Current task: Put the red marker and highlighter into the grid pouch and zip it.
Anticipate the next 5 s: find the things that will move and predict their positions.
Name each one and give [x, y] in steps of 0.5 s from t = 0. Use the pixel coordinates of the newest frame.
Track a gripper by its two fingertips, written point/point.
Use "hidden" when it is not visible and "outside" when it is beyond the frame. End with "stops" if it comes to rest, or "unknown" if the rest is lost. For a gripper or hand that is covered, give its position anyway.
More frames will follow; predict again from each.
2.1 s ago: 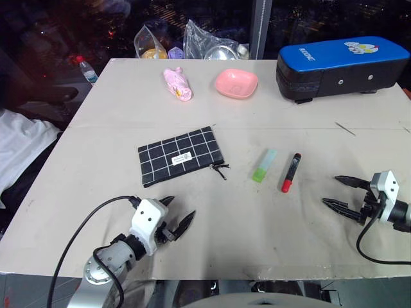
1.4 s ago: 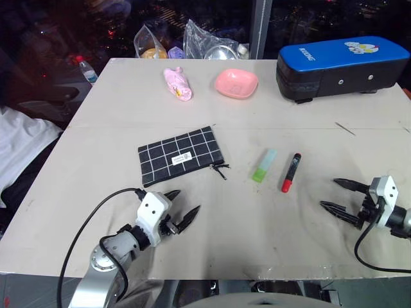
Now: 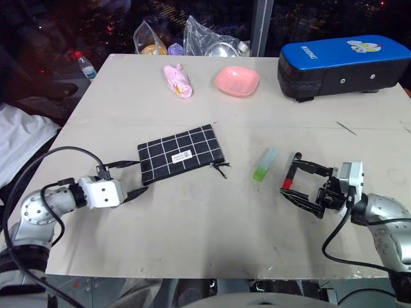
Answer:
black grid pouch: [181, 157] [186, 151] [193, 147] [213, 131] [224, 129] [226, 132] [224, 133] [221, 134] [219, 136] [213, 139] [216, 142]
left gripper: [141, 162]/[148, 187] [156, 171]/[161, 182] [165, 167]/[167, 169] [183, 136]/[185, 138] [193, 135]/[195, 137] [197, 142]/[199, 144] [200, 146]/[202, 149] [199, 149]/[202, 151] [200, 154]/[203, 156] [205, 162]/[207, 164] [188, 154]/[205, 166]
right gripper: [292, 161]/[279, 189] [292, 163]/[279, 191] [289, 158]/[276, 186] [277, 148]/[260, 171] [263, 144]/[241, 154] [262, 134]/[241, 143] [256, 135]/[250, 140] [250, 135]/[247, 139] [246, 136]/[244, 139] [238, 142]/[236, 146] [245, 140]/[243, 144]

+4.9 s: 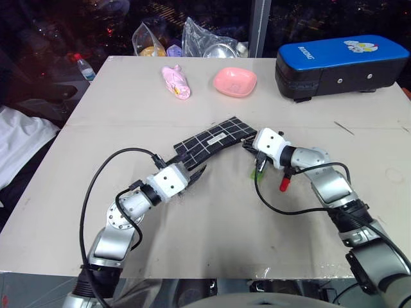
black grid pouch: [215, 142] [219, 141] [220, 141] [221, 138] [221, 138] [220, 141] [219, 141] [220, 132] [225, 135] [225, 131] [225, 131]
left gripper: [188, 154]/[206, 166] [185, 156]/[202, 169] [196, 149]/[211, 162] [209, 152]/[211, 155] [212, 155]/[214, 158] [212, 155]/[214, 158] [209, 156]/[211, 159] [208, 147]/[210, 150] [213, 148]/[215, 151] stops
right gripper: [244, 141]/[242, 145] [249, 137]/[247, 141] [250, 138]/[249, 141] [247, 139]/[246, 142] [241, 141]/[240, 145] [235, 148]/[234, 152] [237, 145]/[236, 148] [239, 130]/[239, 134] [231, 132]/[231, 135] [223, 137]/[223, 141] [229, 138]/[228, 141]

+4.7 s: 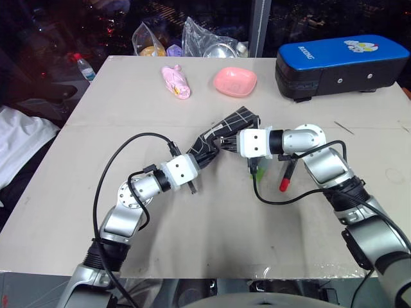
black grid pouch: [224, 131] [226, 131] [229, 132] [228, 133] [225, 133] [224, 131] [225, 131] [231, 130] [234, 131] [235, 130] [238, 130]
red and black marker: [290, 172] [290, 172] [290, 172] [290, 172] [289, 172] [288, 171] [288, 171] [288, 171] [287, 169] [303, 133] [287, 120]
left gripper: [215, 151]/[216, 153] [214, 148]/[216, 151] [214, 145]/[215, 148] [214, 143]/[216, 146] [217, 142]/[219, 145] [221, 141]/[223, 144] [220, 140]/[222, 143] [217, 136]/[219, 139] [216, 136]/[218, 139] [217, 136]/[219, 138] [220, 135]/[222, 138]
right gripper: [221, 142]/[221, 146] [234, 135]/[234, 138] [248, 128]/[246, 131] [248, 126]/[246, 129] [235, 125]/[231, 134] [235, 120]/[226, 140] [249, 128]/[237, 146] [284, 149]/[265, 162] [292, 171]/[278, 175] [310, 145]/[304, 147] [298, 123]/[295, 130]

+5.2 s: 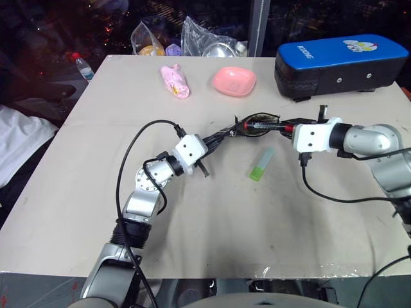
black grid pouch: [240, 130] [245, 134] [248, 130] [238, 128] [229, 119] [228, 123] [229, 124] [230, 123] [238, 126] [245, 130] [247, 132]
red and black marker: [269, 126] [247, 135] [245, 135] hidden hidden hidden hidden hidden [224, 128] hidden [238, 137]
green highlighter: [263, 164] [263, 164] [263, 164] [263, 164] [263, 164] [263, 164] [263, 160] [284, 133] [285, 105] [263, 126] [253, 135]
left gripper: [222, 135]/[224, 138] [231, 137]/[233, 139] [234, 129]/[236, 132] [216, 122]/[218, 125] [206, 118]/[208, 121] [206, 124]/[208, 126] [208, 125]/[210, 127] [211, 126]/[213, 128] [222, 130]/[224, 133] [230, 133]/[232, 135] [235, 133]/[237, 136]
right gripper: [281, 122]/[280, 131] [252, 127]/[251, 135] [248, 108]/[250, 139] [271, 119]/[254, 148] [276, 142]/[252, 160] [270, 152]/[249, 161] [268, 158]/[255, 163] [288, 137]/[281, 141] [290, 106]/[286, 113] [267, 121]/[266, 131] [251, 117]/[248, 140]

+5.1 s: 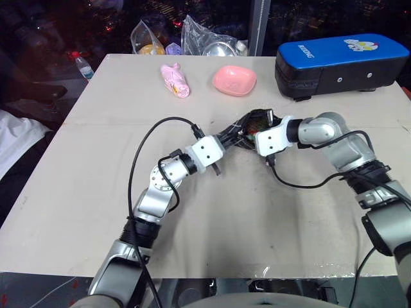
black grid pouch: [247, 132] [258, 137] [256, 135] [253, 130] [249, 134] [246, 137] [245, 137] [245, 136] [243, 135] [245, 135] [249, 137]
left gripper: [236, 133]/[238, 135] [243, 130]/[245, 133] [238, 128]/[240, 131] [228, 126]/[230, 128] [232, 136]/[234, 139] [234, 140]/[236, 143] stops
right gripper: [248, 116]/[245, 141] [260, 117]/[263, 151] [268, 104]/[268, 133] [275, 85]/[269, 105] [263, 113]/[258, 130] [249, 127]/[245, 141] [244, 130]/[242, 141] [244, 131]/[241, 144] [240, 138]/[237, 148] [238, 141]/[238, 144] [247, 138]/[247, 141]

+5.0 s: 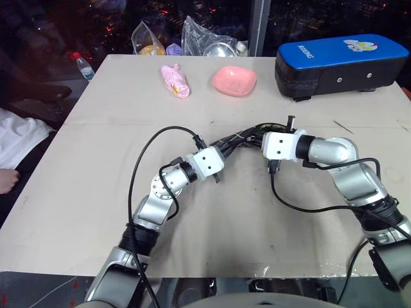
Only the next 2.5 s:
black grid pouch: [249, 137] [250, 137] [249, 137] [249, 134] [246, 131] [240, 126]
left gripper: [235, 141]/[237, 144] [236, 141]/[238, 143] [234, 134]/[236, 137] [241, 133]/[243, 135] [231, 132]/[233, 134] [221, 128]/[223, 131]
right gripper: [247, 138]/[247, 141] [267, 134]/[266, 137] [281, 135]/[281, 138] [292, 133]/[292, 137] [299, 129]/[299, 133] [308, 125]/[304, 138]

